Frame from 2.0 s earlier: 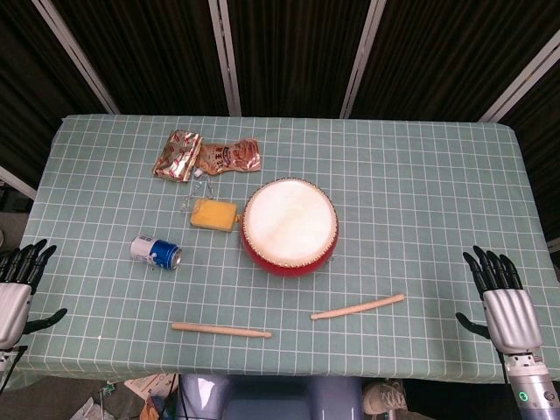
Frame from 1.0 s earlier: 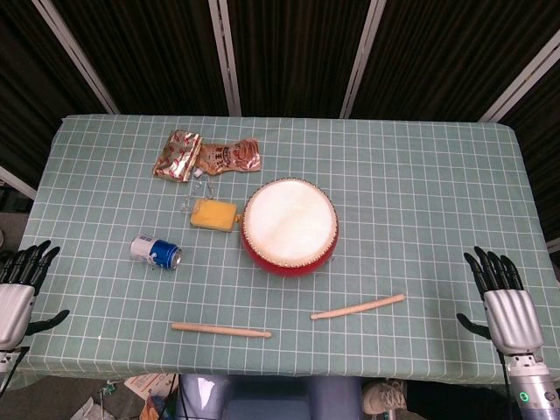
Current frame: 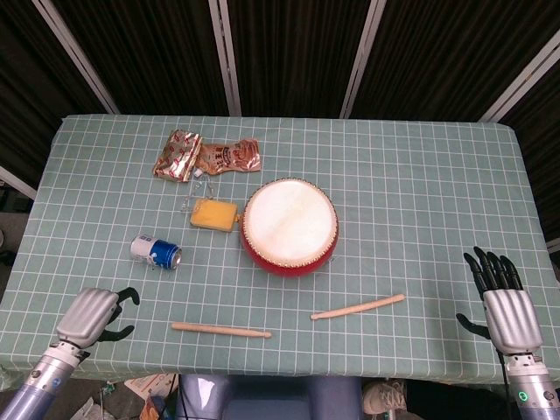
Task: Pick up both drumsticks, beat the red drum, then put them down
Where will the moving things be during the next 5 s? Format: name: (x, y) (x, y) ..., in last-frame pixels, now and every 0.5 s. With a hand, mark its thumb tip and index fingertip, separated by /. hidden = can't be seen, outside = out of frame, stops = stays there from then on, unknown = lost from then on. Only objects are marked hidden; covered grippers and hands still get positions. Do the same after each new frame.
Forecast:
wooden drumstick: (221, 330) (221, 330) (221, 330) (223, 330) (222, 326) (208, 302) (177, 275) (172, 271) stops
left robot hand: (134, 327)/(137, 304) (176, 331)/(180, 312) (187, 331)/(191, 317) (191, 329)/(193, 319) (191, 325)/(193, 316) (179, 308)/(178, 299) (148, 288)/(145, 279) (144, 285)/(141, 276) stops
right robot hand: (456, 314)/(464, 254) (456, 314)/(464, 253) (456, 314)/(464, 253) (456, 314)/(464, 253) (457, 314)/(466, 253) (456, 312)/(464, 254) (444, 309)/(443, 267) (410, 311)/(406, 287) (389, 311)/(385, 290) (383, 307)/(379, 291) (385, 306)/(381, 293)

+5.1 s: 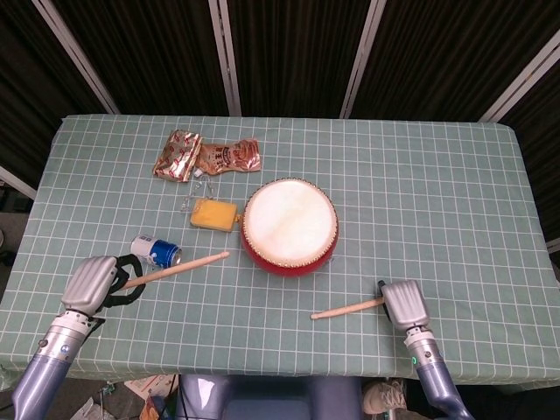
wooden drumstick: (170, 271) (169, 270) (169, 265) (172, 232) (199, 189) (210, 185) (213, 178) (207, 183) (202, 189) (229, 195) (264, 195)
wooden drumstick: (358, 307) (354, 302) (385, 286) (431, 246) (404, 225) (370, 227) (352, 198) (341, 201) (367, 202) (397, 189) (417, 199)
left robot hand: (143, 284)/(139, 276) (143, 284)/(139, 276) (143, 277)/(139, 268) (144, 246)/(141, 236) (166, 199)/(164, 189) (178, 193)/(177, 184) (180, 187)/(178, 178) (175, 192)/(173, 182) (171, 197)/(169, 187) (196, 201)/(194, 192) (231, 200)/(229, 191)
right robot hand: (385, 305)/(382, 293) (384, 300)/(382, 291) (416, 287)/(414, 277) (460, 258)/(460, 249) (435, 235)/(435, 226) (400, 234)/(399, 226) (381, 213)/(381, 203) (368, 214)/(367, 204) (397, 206)/(397, 195) (427, 199)/(428, 190) (445, 212)/(446, 202)

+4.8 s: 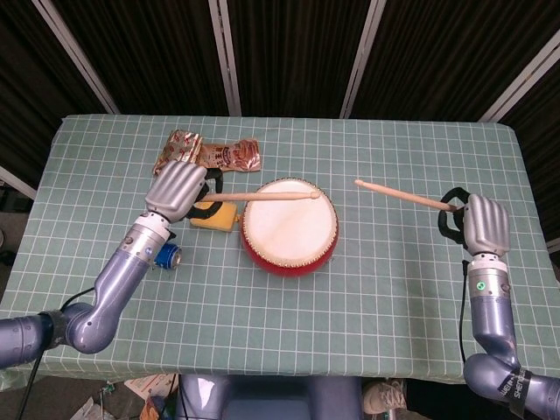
wooden drumstick: (254, 197) (279, 192) (241, 224) (230, 202) (199, 164) (190, 164) (187, 167) (205, 177) (244, 190) (255, 209) (232, 229)
wooden drumstick: (414, 199) (423, 199) (421, 201) (415, 201) (388, 198) (362, 211) (350, 214) (374, 208) (401, 212) (404, 215) (405, 216)
left robot hand: (220, 201)/(219, 192) (246, 197)/(245, 188) (209, 222)/(211, 213) (196, 204)/(198, 194) (167, 177)/(163, 166) (157, 176)/(154, 166) (153, 178)/(150, 168) (172, 186)/(170, 177) (211, 196)/(210, 187) (221, 212)/(221, 204) (197, 231)/(200, 222)
right robot hand: (442, 212)/(443, 202) (449, 213)/(450, 203) (447, 214)/(448, 205) (442, 213)/(443, 203) (418, 208)/(418, 198) (395, 216)/(393, 206) (386, 216)/(384, 206) (411, 208)/(409, 198) (440, 209)/(437, 200) (443, 212)/(439, 203) (444, 213)/(440, 204)

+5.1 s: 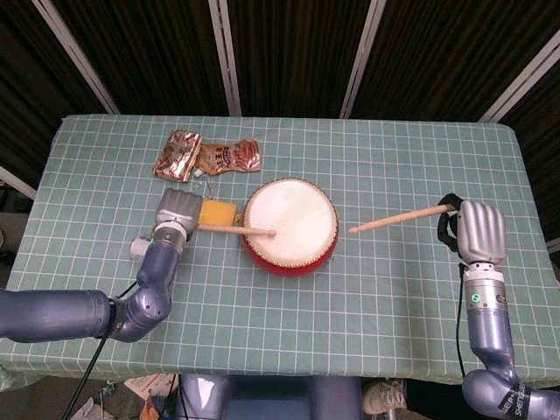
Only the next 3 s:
wooden drumstick: (230, 229) (242, 247) (213, 289) (211, 298) (222, 301) (227, 303) (227, 304)
wooden drumstick: (405, 217) (420, 231) (417, 283) (410, 299) (412, 306) (418, 322) (423, 335)
left robot hand: (194, 230)/(198, 221) (209, 239)/(213, 230) (184, 283)/(186, 275) (182, 297)/(183, 288) (191, 302)/(195, 288) (189, 307)/(200, 266) (173, 298)/(183, 246)
right robot hand: (444, 213)/(440, 205) (462, 229)/(458, 220) (455, 279)/(452, 270) (445, 294)/(442, 285) (448, 300)/(445, 290) (450, 309)/(448, 289) (448, 301)/(449, 262)

